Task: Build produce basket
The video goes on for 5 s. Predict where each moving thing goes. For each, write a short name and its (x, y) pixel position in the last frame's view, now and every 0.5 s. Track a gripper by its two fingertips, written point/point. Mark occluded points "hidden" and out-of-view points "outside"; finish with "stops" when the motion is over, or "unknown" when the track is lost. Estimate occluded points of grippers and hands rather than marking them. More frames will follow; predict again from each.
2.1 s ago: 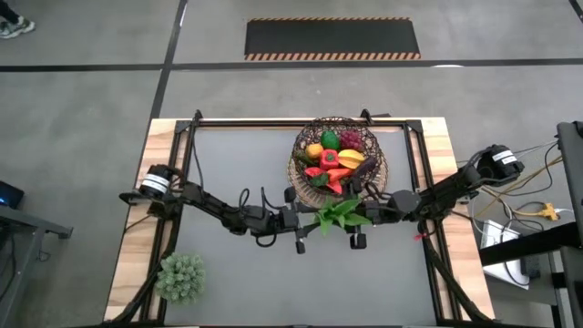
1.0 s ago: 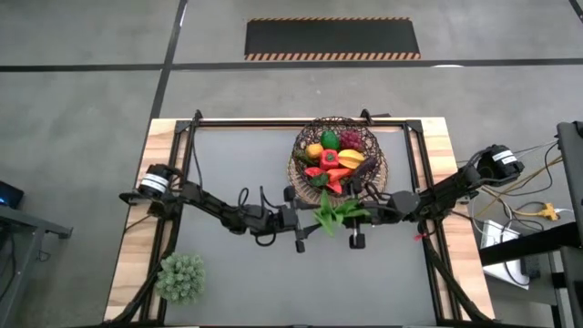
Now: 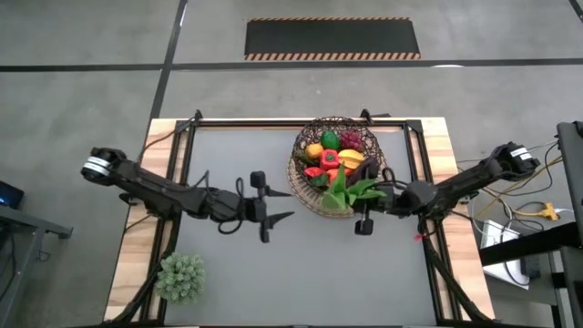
green leafy vegetable: (344, 193) (331, 160) (322, 132) (319, 118) (319, 116) (318, 117) (318, 117) (319, 118) (322, 120) (326, 123) (333, 124)
robot's left gripper: (293, 196)/(295, 211) (272, 184)/(275, 200) (265, 185)/(267, 201) stops
robot's right gripper: (336, 192)/(336, 190) (327, 160)/(327, 159) (315, 127)/(317, 126) (317, 112)/(318, 111) (316, 114)/(317, 113) (315, 117)/(316, 116) (314, 118)/(318, 116) (314, 118)/(321, 114) (318, 122)/(325, 119) (319, 125)/(328, 120) (328, 129)/(344, 121)

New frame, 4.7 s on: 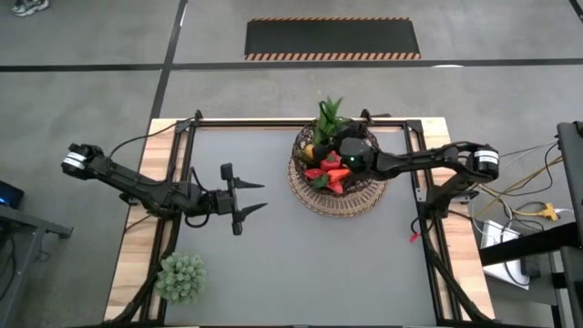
green leafy vegetable: (328, 124) (337, 125) (338, 133) (338, 142) (339, 149) stops
robot's left gripper: (264, 186)/(267, 202) (264, 186)/(267, 202) (264, 186)/(267, 202) (264, 187)/(267, 202) (259, 215)/(258, 231) (241, 199)/(241, 214) (238, 192)/(239, 207) (236, 186)/(238, 200) stops
robot's right gripper: (320, 128)/(332, 122) (335, 130)/(353, 121) (351, 143)/(367, 133) (353, 183)/(364, 167) (362, 210)/(368, 190) (362, 229)/(362, 207) (367, 224)/(363, 200) (360, 204)/(359, 181) (364, 193)/(365, 170) (379, 189)/(382, 166) (371, 180)/(378, 160)

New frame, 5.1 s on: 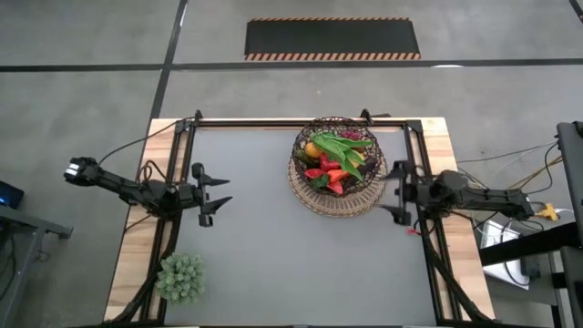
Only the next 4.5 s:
robot's left gripper: (232, 184)/(235, 198) (233, 185)/(235, 199) (233, 185)/(235, 199) (233, 185)/(236, 199) (234, 185)/(236, 199) (235, 187)/(237, 201) (238, 189)/(239, 203) (240, 192)/(242, 205) (243, 196)/(244, 209) (245, 201)/(245, 213)
robot's right gripper: (372, 201)/(372, 179) (369, 183)/(375, 162) (367, 184)/(372, 166) (367, 193)/(369, 173) stops

